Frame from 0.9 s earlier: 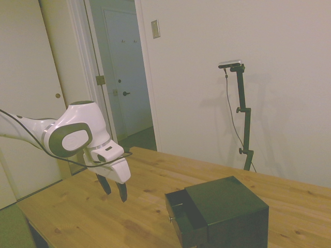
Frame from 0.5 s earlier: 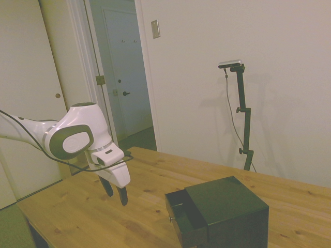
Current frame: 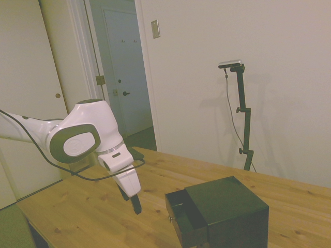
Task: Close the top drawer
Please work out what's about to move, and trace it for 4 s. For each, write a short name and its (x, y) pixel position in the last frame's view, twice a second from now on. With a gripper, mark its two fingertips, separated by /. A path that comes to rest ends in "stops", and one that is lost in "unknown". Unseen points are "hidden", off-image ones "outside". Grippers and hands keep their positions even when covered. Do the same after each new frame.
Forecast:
dark top drawer with metal knob: (198, 215) (198, 215) (198, 215) (198, 215) (198, 215) (198, 215) (205, 213) (218, 209) (220, 208)
white robot gripper with black fingers: (127, 200)/(138, 213) (141, 199)/(152, 214) (139, 206)/(147, 216) (137, 212)/(142, 218) (136, 218)/(137, 220) (151, 215)/(152, 217) (171, 211)/(172, 212) (186, 206)/(187, 207) (180, 201)/(181, 202)

